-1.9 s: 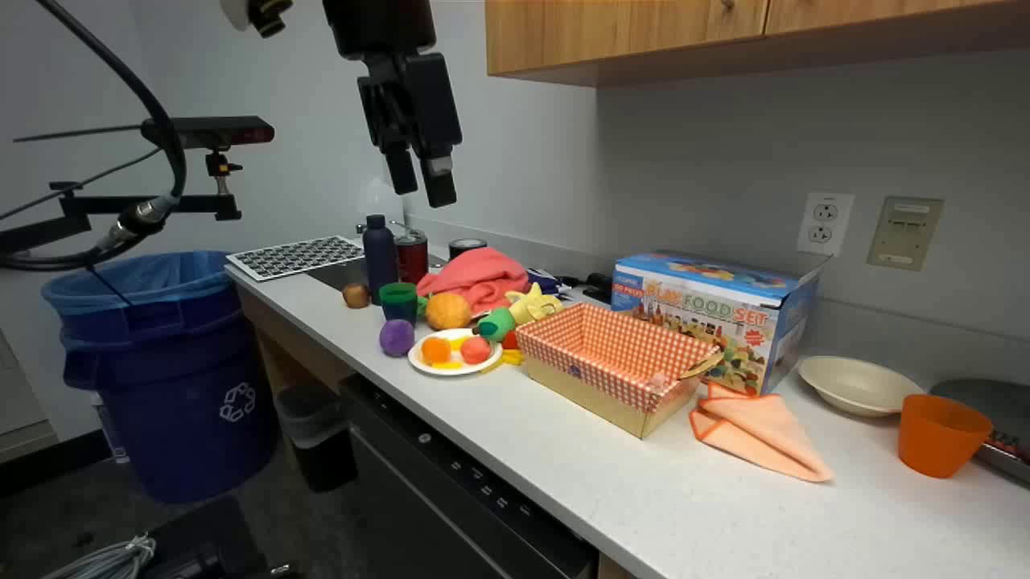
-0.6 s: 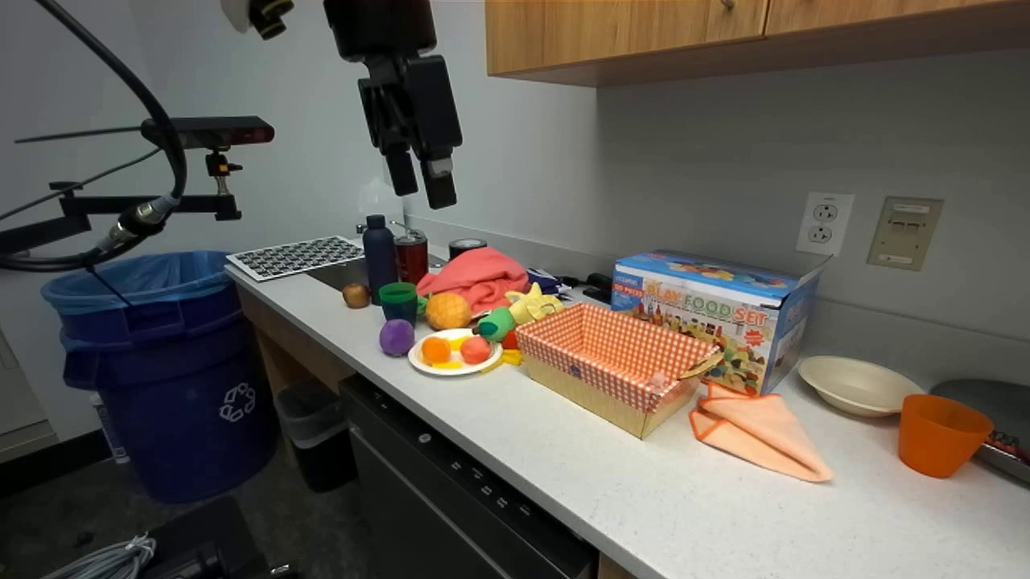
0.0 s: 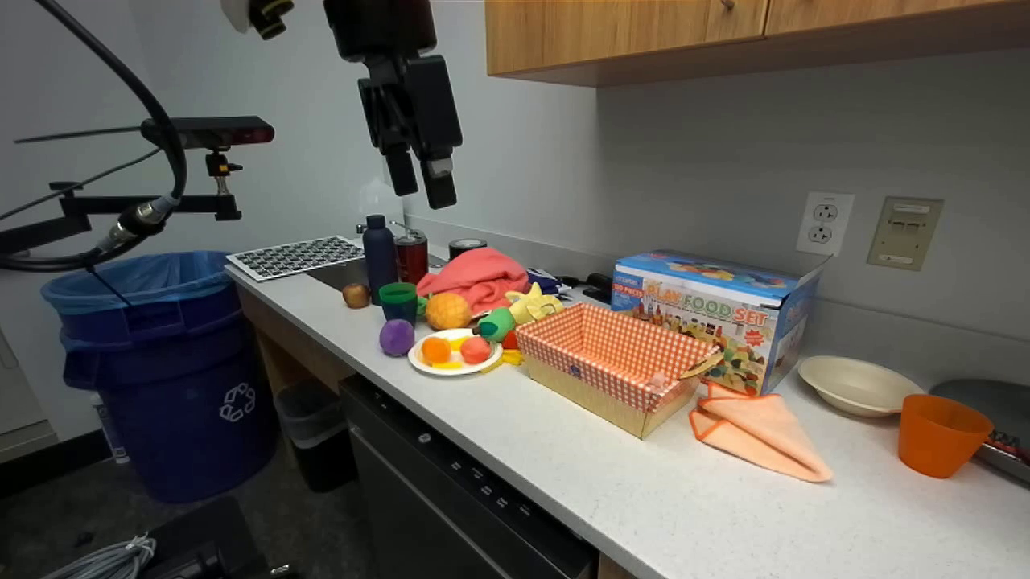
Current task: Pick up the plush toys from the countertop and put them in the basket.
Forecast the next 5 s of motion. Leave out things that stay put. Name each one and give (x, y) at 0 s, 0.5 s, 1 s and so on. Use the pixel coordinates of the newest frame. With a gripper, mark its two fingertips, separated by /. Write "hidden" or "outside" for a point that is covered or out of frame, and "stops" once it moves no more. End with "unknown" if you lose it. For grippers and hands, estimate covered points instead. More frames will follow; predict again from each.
gripper: (444, 204)/(411, 194) (454, 175)/(417, 173) (468, 132)/(430, 138) (461, 148)/(420, 152) (472, 216)/(430, 212) (480, 223)/(438, 218) (497, 259)/(455, 252) (504, 293)/(462, 285) (515, 314)/(475, 306) (520, 323)/(491, 317) (514, 312)/(504, 309)

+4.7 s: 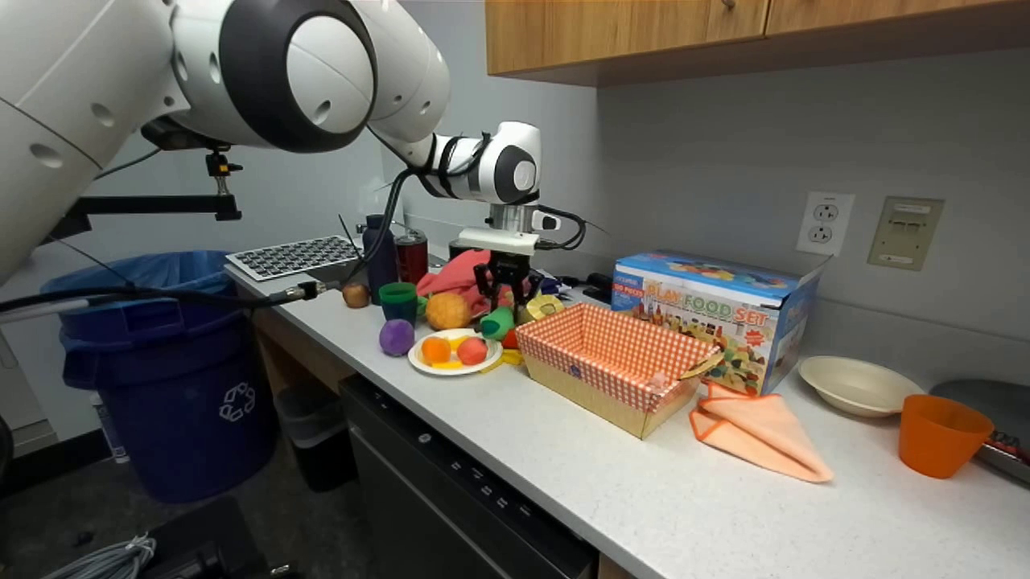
green plush pear: (497, 325) (506, 302) (515, 282) (526, 288) (537, 294) (567, 314) (611, 329) (640, 358) (654, 374) (662, 378) (665, 380)
checkered basket: (616, 367) (616, 367) (619, 368) (642, 378) (665, 387) (678, 392) stops
light orange cloth: (758, 433) (758, 433) (762, 435) (789, 449) (817, 464) (832, 471) stops
gripper: (517, 321)/(496, 317) (514, 303)/(507, 301) (530, 276)/(523, 275) (577, 288)/(570, 287) (560, 288)/(552, 286) (578, 309)/(570, 307) (630, 326)/(623, 323) (641, 332)/(612, 320) (598, 288)/(560, 278) (523, 295)/(485, 280) (499, 338)/(461, 319)

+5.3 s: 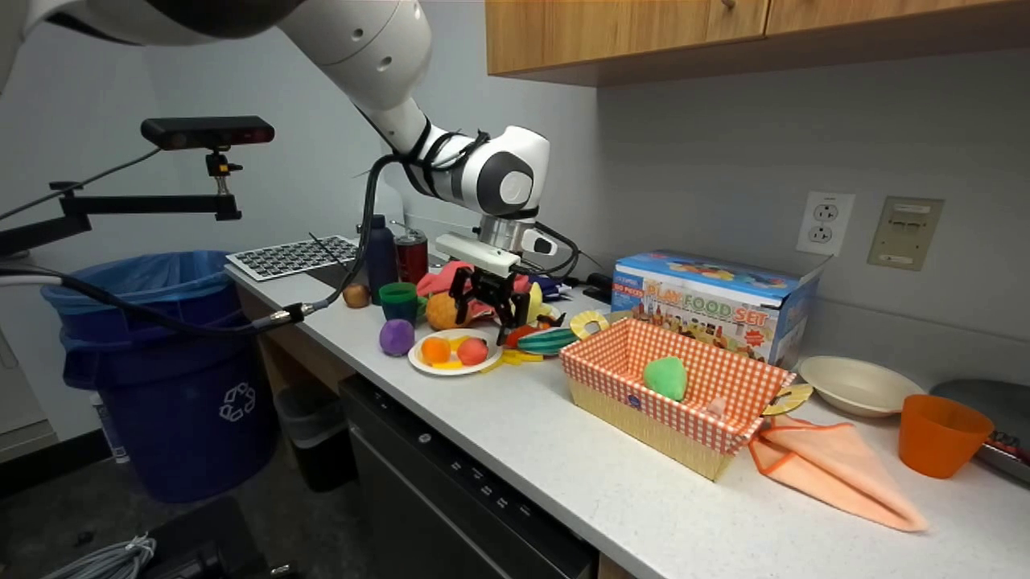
striped plush watermelon slice: (547, 341) (547, 341) (547, 341) (547, 341) (547, 341) (547, 341) (547, 341) (547, 341) (547, 341) (547, 339) (576, 319)
gripper: (500, 344)/(462, 325) (500, 344)/(463, 326) (498, 351)/(467, 337) (490, 350)/(480, 346) (498, 343)/(493, 340) (536, 329)/(509, 317) (555, 341)/(519, 325) (558, 338)/(531, 327) (558, 347)/(529, 334) (551, 344)/(538, 338) (558, 307)/(554, 306)

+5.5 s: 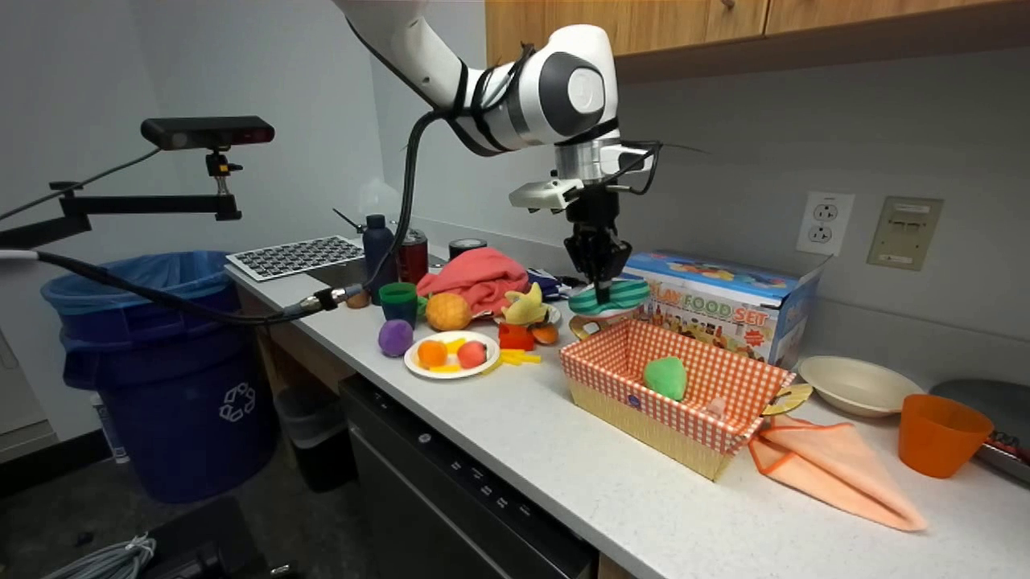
striped plush watermelon slice: (608, 296) (624, 348) (629, 365) stops
red plush fruit: (472, 354) (472, 354) (472, 354) (472, 354) (472, 354) (472, 354) (472, 354) (472, 354) (474, 354) (497, 324) (548, 292)
gripper: (603, 303)/(599, 302) (626, 343)/(611, 337) (629, 323)/(599, 313) (539, 290)/(507, 282) (483, 312)/(445, 301) (477, 340)/(437, 325) (499, 351)/(462, 335) (496, 358)/(464, 341) (486, 357)/(473, 350) (500, 333)/(496, 331) (556, 280)/(552, 278)

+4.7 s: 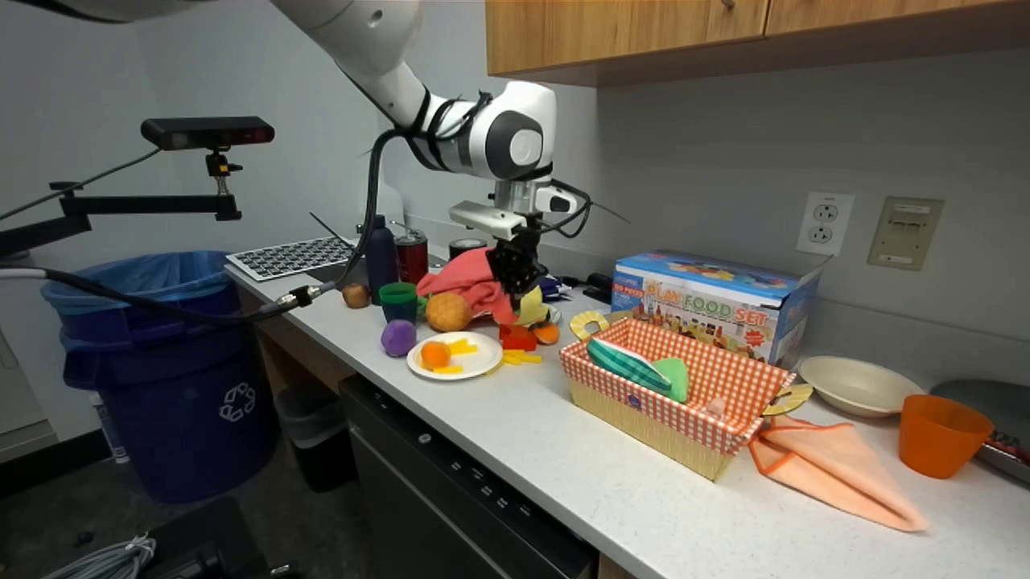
red plush fruit: (507, 310) (568, 287) (612, 325) hidden hidden hidden hidden hidden hidden hidden hidden
gripper: (514, 310)/(510, 308) (579, 286)/(575, 284) (624, 324)/(616, 319) (634, 310)/(611, 297) (563, 289)/(531, 278) (510, 299)/(472, 286) (482, 342)/(438, 326) (462, 363)/(413, 347) (466, 347)/(418, 336) stops

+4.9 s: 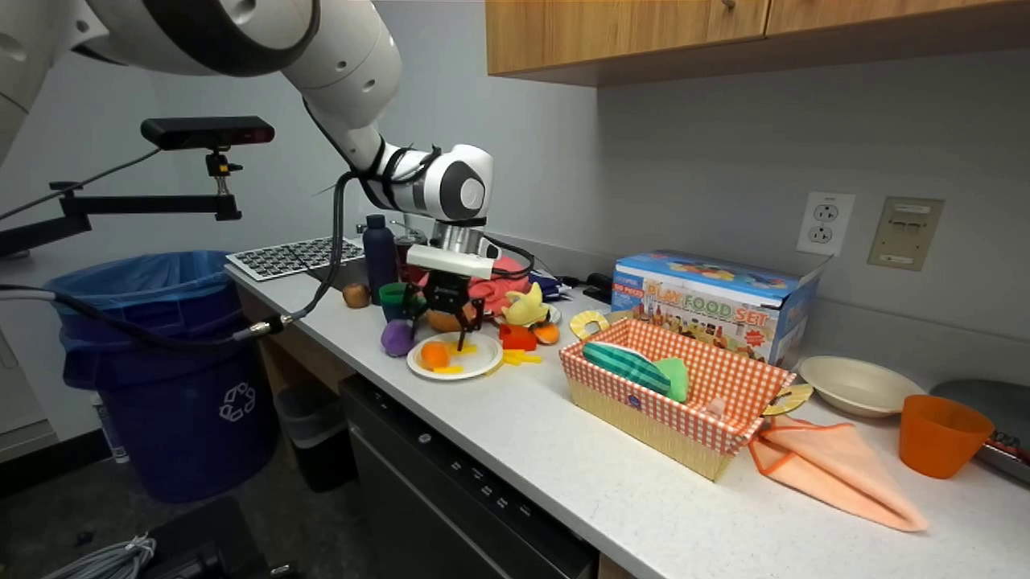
small plush orange: (435, 355) (435, 357) (436, 359) (435, 360) (435, 360) (435, 360) (435, 360) (442, 353) (482, 332) (556, 306) (620, 310)
gripper: (459, 349)/(416, 340) (458, 355)/(426, 348) (453, 353)/(448, 352) (470, 347)/(461, 345) (476, 353)/(442, 345) (471, 360)/(426, 349) (457, 368)/(418, 358) (444, 368)/(429, 364) (483, 332)/(474, 330) (561, 305)/(552, 303) (635, 323)/(626, 319)

